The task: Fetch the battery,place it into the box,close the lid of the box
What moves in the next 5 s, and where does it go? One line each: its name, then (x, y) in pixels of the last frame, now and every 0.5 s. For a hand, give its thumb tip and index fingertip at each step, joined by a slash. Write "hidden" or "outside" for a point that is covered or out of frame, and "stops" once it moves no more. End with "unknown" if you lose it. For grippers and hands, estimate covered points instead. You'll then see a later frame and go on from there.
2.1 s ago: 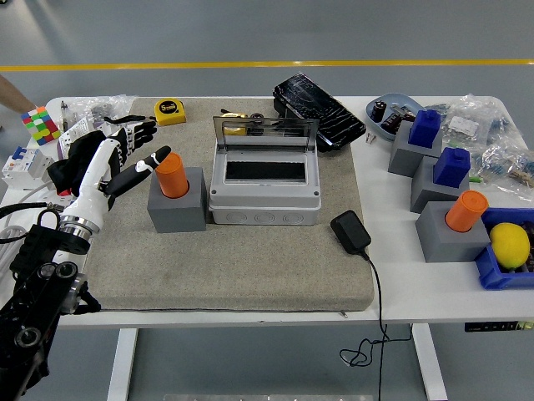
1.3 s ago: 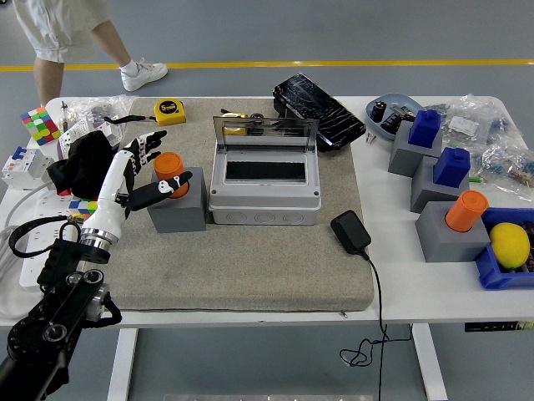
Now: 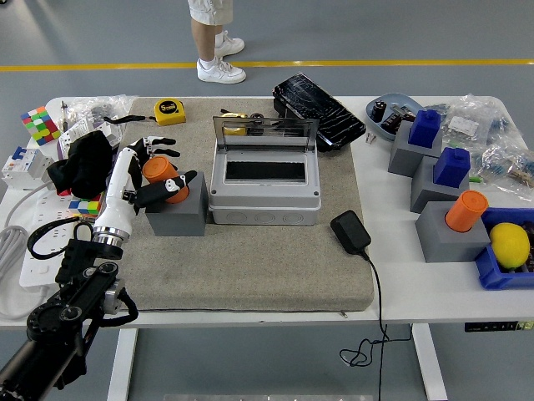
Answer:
orange cylindrical battery: (166, 180) (164, 180) (206, 166) (273, 158) (276, 163) (267, 166) (261, 170) (261, 170) (261, 170) (262, 170) (268, 171)
white and black robot hand: (196, 173)/(175, 142) (192, 158)/(176, 164) (242, 155)/(224, 153) (309, 173)/(301, 150) (303, 182)/(313, 149) (291, 186)/(312, 150) (295, 186)/(328, 131) (316, 179)/(330, 114) (272, 181)/(268, 138) (256, 202)/(251, 164) (282, 209)/(276, 168)
human hand on the right: outside outside outside outside outside (361, 43)/(365, 52) (301, 26)/(300, 35) (249, 98)/(255, 109) (253, 117)/(259, 138) stops
human hand on the left: outside outside outside outside outside outside (201, 10)/(195, 16) (167, 26)/(163, 35) (192, 20)/(188, 26) (178, 25)/(175, 33) (181, 21)/(177, 29)

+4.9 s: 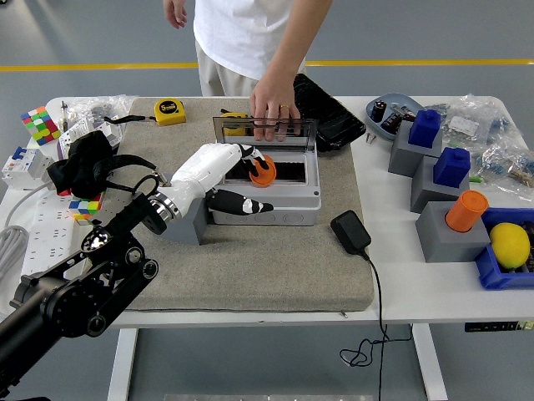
orange cylindrical battery: (263, 170) (287, 172) (270, 168) stops
transparent box lid: (265, 133) (265, 133) (265, 133) (265, 133) (265, 134) (266, 144) (267, 161) stops
white and black robot hand: (273, 208)/(267, 167) (317, 212)/(313, 170) (325, 193)/(317, 144) (288, 140)/(278, 86) (278, 160)/(267, 112) (282, 173)/(271, 125) (293, 190)/(283, 144) (268, 151)/(254, 106) (164, 110)/(146, 79) (111, 110)/(97, 89) (97, 116)/(83, 98)
human hand on the right: (252, 119)/(259, 140) (251, 119)/(258, 140) (251, 119)/(258, 140) (251, 119)/(258, 138) (252, 120)/(258, 140) (252, 122)/(258, 139) (249, 125)/(257, 139) (155, 80)/(168, 91) outside outside outside

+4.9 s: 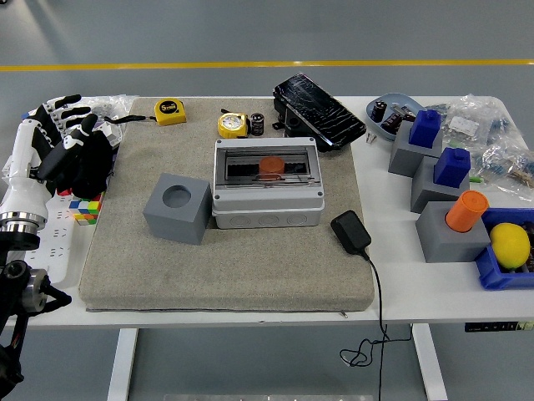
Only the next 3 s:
white and black robot hand: (95, 116)/(81, 97) (104, 118)/(90, 100) stops

